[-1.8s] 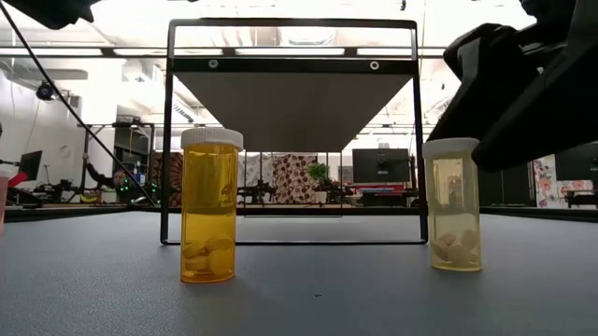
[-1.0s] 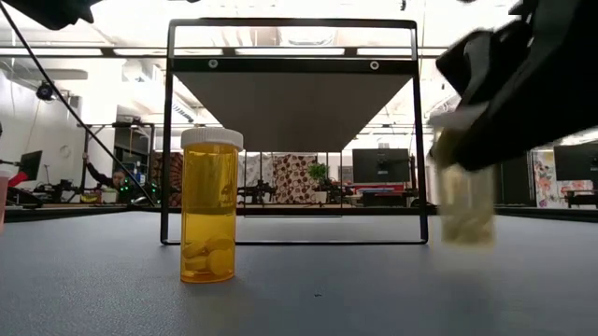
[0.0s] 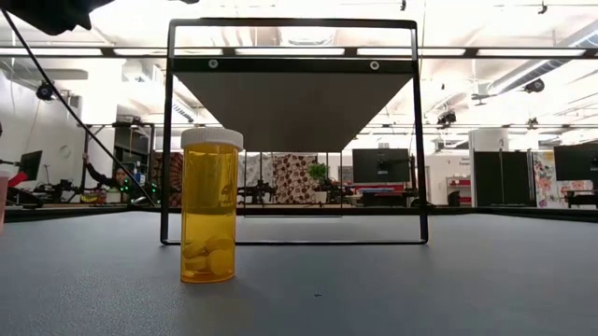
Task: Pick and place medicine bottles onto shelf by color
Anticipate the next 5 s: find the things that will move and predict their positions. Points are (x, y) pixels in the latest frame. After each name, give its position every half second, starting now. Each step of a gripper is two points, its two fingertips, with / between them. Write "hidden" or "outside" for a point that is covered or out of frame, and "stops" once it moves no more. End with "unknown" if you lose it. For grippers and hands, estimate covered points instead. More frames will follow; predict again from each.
robot's left gripper: outside outside outside outside outside outside outside outside outside outside (222, 17)/(222, 17)
robot's right gripper: outside (328, 41)/(329, 44) (308, 92)/(309, 94) (300, 105)/(300, 107) (299, 105)/(301, 110) (310, 93)/(311, 97) (309, 118)/(309, 119) (296, 115)/(296, 115) (296, 117)/(296, 117) (291, 120)/(291, 120) (310, 99)/(310, 99)

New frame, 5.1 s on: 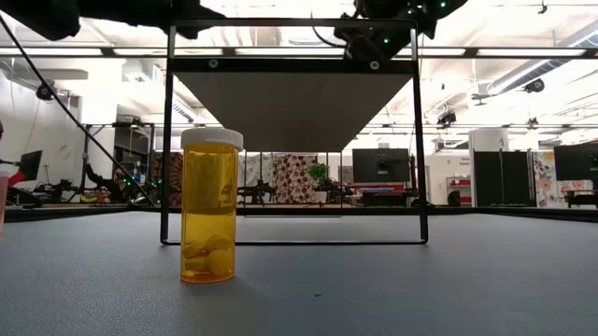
robot's left gripper: (218, 18)/(219, 19) (210, 17)/(210, 18) outside outside outside outside outside outside outside outside outside
robot's right gripper: (313, 95)/(313, 95) (306, 101)/(306, 101) (327, 34)/(327, 34) outside outside outside outside/(592, 81) outside outside outside outside

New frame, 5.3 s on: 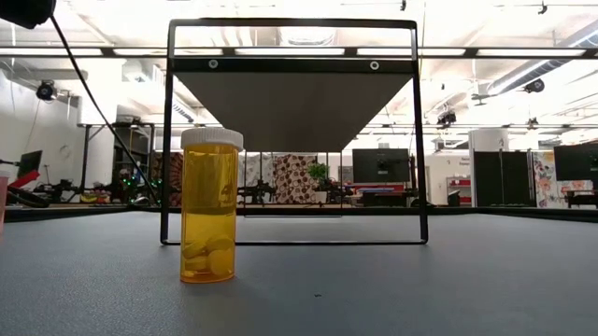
light blue pill bottle: hidden hidden hidden (271, 39) (261, 46) (246, 56) (247, 59) (248, 72) (248, 75) stops
robot's right gripper: outside outside outside outside/(287, 1) (251, 31)/(258, 38) (238, 47)/(245, 54) (236, 50)/(244, 56) (240, 59)/(247, 65) (238, 56)/(248, 63) (269, 49)/(274, 53) (257, 65)/(257, 65)

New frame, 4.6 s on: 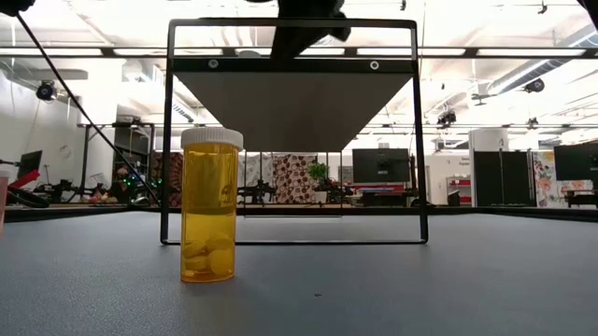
robot's right gripper: (270, 63)/(273, 65) (255, 64)/(255, 64) (262, 72)/(262, 72) (255, 83)/(255, 83) (250, 91)/(250, 91) (250, 93)/(250, 93) (286, 46)/(286, 46) outside outside outside outside

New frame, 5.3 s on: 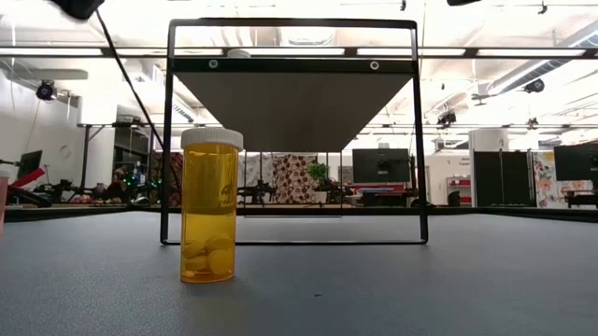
orange pill bottle: hidden hidden hidden hidden hidden hidden (310, 3) (327, 15) (311, 35) (299, 53) (299, 64)
robot's left gripper: outside outside outside outside outside outside outside outside (295, 39)/(299, 31) (286, 43)/(290, 35) (281, 61)/(284, 55)

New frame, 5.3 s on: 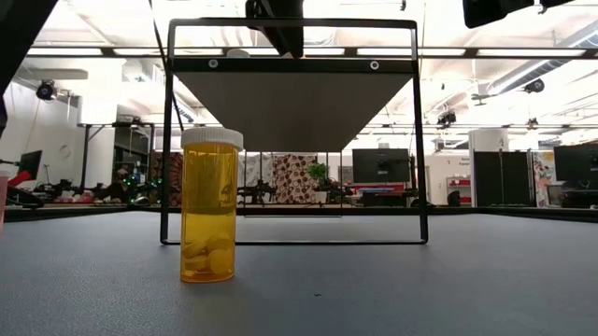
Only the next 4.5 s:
robot's left gripper: (283, 60)/(286, 54) (289, 52)/(293, 44) (286, 52)/(293, 37) outside outside outside outside outside stops
robot's right gripper: outside outside outside outside outside outside outside (313, 23)/(313, 23) (303, 54)/(303, 54) (296, 63)/(296, 63)

